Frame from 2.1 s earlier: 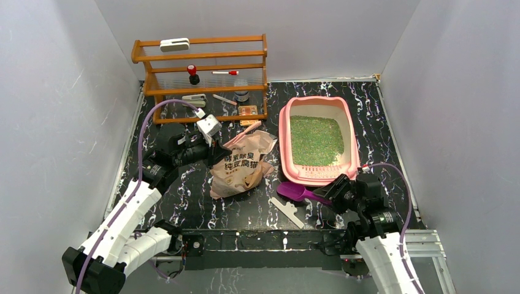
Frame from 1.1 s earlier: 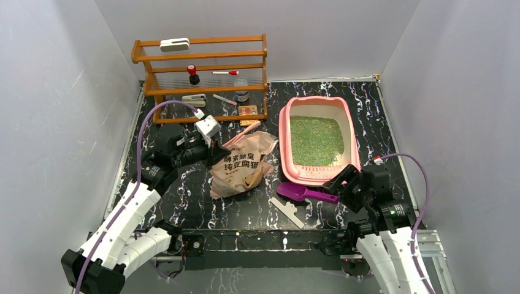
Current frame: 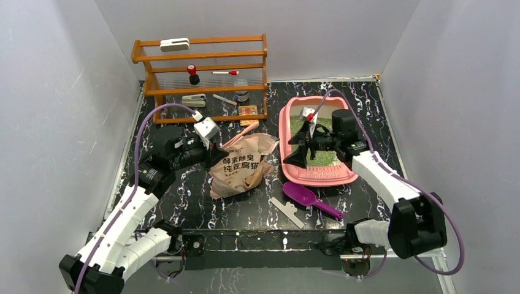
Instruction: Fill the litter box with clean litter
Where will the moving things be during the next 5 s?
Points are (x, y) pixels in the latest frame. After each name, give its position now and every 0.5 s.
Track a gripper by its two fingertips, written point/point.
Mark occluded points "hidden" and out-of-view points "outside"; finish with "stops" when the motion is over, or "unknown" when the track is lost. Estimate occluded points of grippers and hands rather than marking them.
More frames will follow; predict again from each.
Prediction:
robot's left gripper: (229, 152)/(229, 152) (227, 152)/(227, 153) (224, 153)/(224, 153) (215, 145)/(229, 156) (216, 154)/(230, 159) (219, 158)/(220, 158) (217, 159)/(218, 159) (210, 152)/(211, 152) stops
robot's right gripper: (283, 159)/(288, 143) (269, 160)/(266, 139) (263, 150)/(263, 149) (265, 153)/(265, 153) (266, 156)/(266, 156) (266, 159)/(265, 150) (266, 160)/(264, 153) (263, 153)/(263, 153) (267, 167)/(267, 167) (260, 164)/(259, 158) (253, 165)/(252, 161)

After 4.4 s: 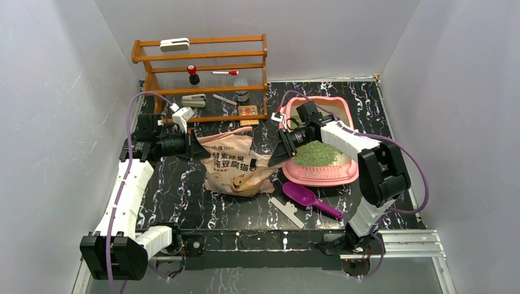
robot's left gripper: (210, 154)/(210, 154) (209, 153)/(209, 153) (209, 153)/(211, 154) (213, 149)/(214, 150) (213, 148)/(214, 148) (217, 149)/(221, 148) (221, 154)/(222, 154) (220, 157)/(220, 157) (216, 160)/(219, 158) (212, 161)/(219, 158) (210, 162)/(218, 159)
robot's right gripper: (267, 165)/(268, 164) (253, 160)/(251, 154) (251, 163)/(251, 163) (251, 161)/(252, 158) (246, 156)/(248, 150) (243, 157)/(244, 156) (244, 157)/(244, 157) (248, 159)/(248, 160) (248, 154)/(248, 154) (252, 158)/(256, 160) (267, 143)/(276, 134)

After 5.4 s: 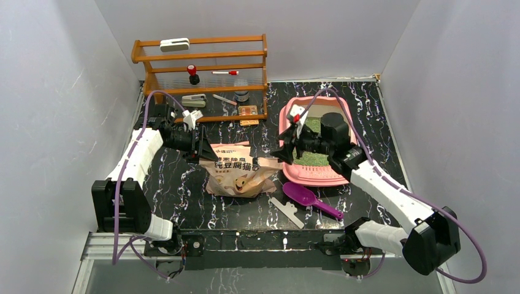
robot's left gripper: (210, 162)/(217, 159) (210, 162)/(217, 159) (209, 162)/(217, 159) (196, 151)/(209, 150) (222, 145)/(231, 153) (229, 157)/(236, 171) (226, 164)/(230, 173) (227, 169)/(227, 171) stops
robot's right gripper: (269, 151)/(276, 137) (264, 171)/(265, 155) (263, 177)/(263, 164) (262, 171)/(262, 170) (261, 170)/(261, 170) (261, 170)/(261, 170) (260, 171)/(260, 168) (249, 175)/(249, 163) (250, 172)/(250, 171) (237, 175)/(237, 164) (250, 167)/(250, 162)

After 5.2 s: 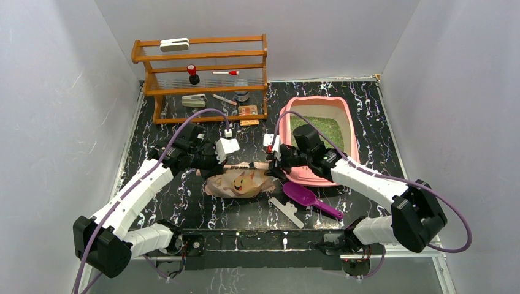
robot's left gripper: (223, 171)/(223, 172) (223, 171)/(223, 172) (223, 172)/(224, 172) (223, 173)/(223, 173) (223, 172)/(223, 173) (223, 170)/(224, 172) (222, 164)/(226, 173) (226, 152)/(234, 167) (220, 139)/(238, 154) (215, 138)/(236, 148) (209, 138)/(230, 148)
robot's right gripper: (264, 173)/(266, 159) (269, 172)/(272, 154) (269, 177)/(270, 164) (270, 178)/(271, 169) (255, 172)/(256, 162) (256, 171)/(256, 171) (257, 170)/(260, 156) (275, 174)/(284, 159) (285, 203)/(298, 202) (291, 207)/(302, 206) (289, 207)/(299, 205)

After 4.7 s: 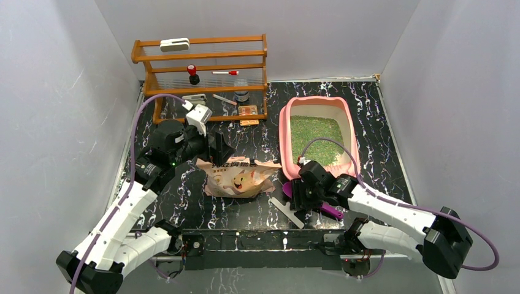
long white bag clip: (287, 212) (287, 212) (285, 212) (281, 213) (277, 209) (270, 182) (263, 156) (259, 149) (256, 150) (251, 147) (248, 143)
robot's left gripper: (215, 139)/(235, 148) (209, 138)/(230, 148) (210, 140)/(231, 150) (209, 143)/(230, 153) (213, 142)/(235, 147) (218, 136)/(237, 132) (239, 139)/(258, 134) (247, 130)/(261, 127) (251, 129)/(257, 127) (248, 131)/(252, 130) (243, 126)/(246, 125)
robot's right gripper: (291, 207)/(302, 206) (289, 207)/(297, 205) (287, 207)/(292, 205) (283, 207)/(283, 207) (277, 204)/(277, 204) (275, 168)/(275, 168) (269, 145)/(269, 145) (263, 142)/(263, 142) (260, 142)/(260, 142) (252, 149)/(264, 139) (277, 128)/(287, 125)

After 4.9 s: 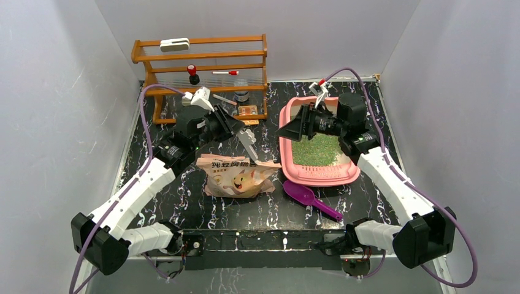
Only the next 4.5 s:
long white bag clip: (247, 142) (250, 146) (252, 147) (252, 147) (253, 147) (253, 146) (260, 142) (271, 148) (272, 158) (267, 162)
robot's left gripper: (241, 125)/(244, 123) (247, 129)/(250, 127) (248, 129)/(251, 128) (248, 130)/(251, 128) (248, 130)/(251, 128) (242, 132)/(254, 126) (224, 134)/(244, 137) (224, 152)/(237, 169) (223, 159)/(233, 174) (218, 161)/(228, 171)
robot's right gripper: (276, 131)/(284, 128) (254, 139)/(261, 134) (252, 141)/(258, 137) (252, 139)/(257, 136) (251, 140)/(256, 137) (253, 137)/(253, 137) (266, 137)/(266, 137) (276, 146)/(276, 146) (274, 157)/(274, 157) (268, 159)/(268, 159)

